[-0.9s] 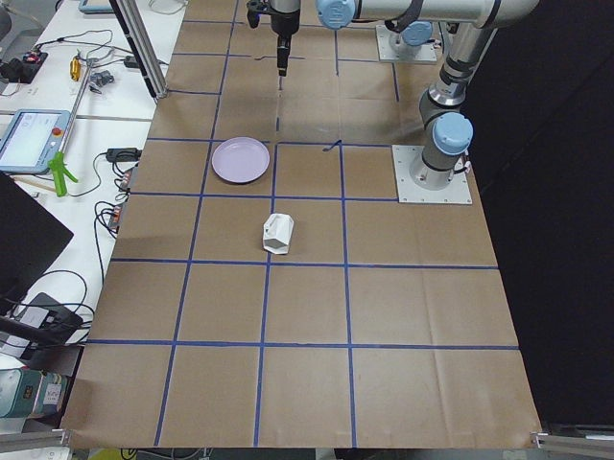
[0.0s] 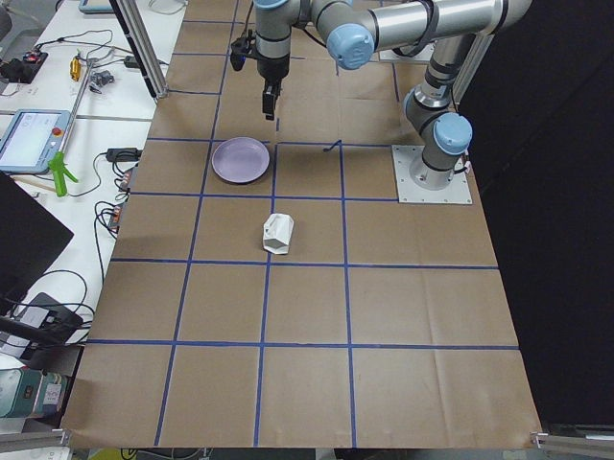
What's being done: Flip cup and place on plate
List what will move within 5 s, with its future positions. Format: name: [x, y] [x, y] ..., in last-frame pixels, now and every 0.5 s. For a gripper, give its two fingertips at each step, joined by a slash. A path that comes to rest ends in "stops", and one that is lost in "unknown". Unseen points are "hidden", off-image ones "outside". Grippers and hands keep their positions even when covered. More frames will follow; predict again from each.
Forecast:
white faceted cup: [278, 234] [278, 234] [278, 234] [278, 234] [278, 233] [278, 231] [271, 217] [254, 178] [238, 142] stops
gripper: [269, 120]/[272, 120] [272, 161]/[275, 161] [275, 201]/[279, 202] [279, 242]/[282, 243] [278, 245]/[281, 247] [276, 240]/[277, 243] [268, 218]/[270, 220] [251, 175]/[253, 176] [235, 138]/[238, 137] [234, 133]/[237, 132] [239, 125]/[244, 119]

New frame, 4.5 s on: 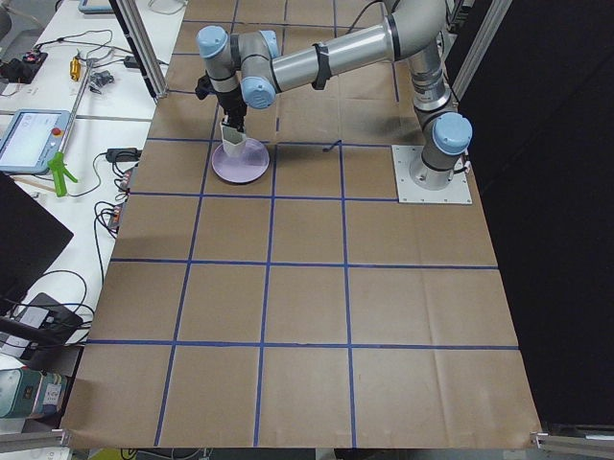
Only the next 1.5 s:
gripper: [234, 133]/[237, 132] [240, 124]/[245, 117] [246, 115]/[253, 102] [251, 106]/[262, 88]

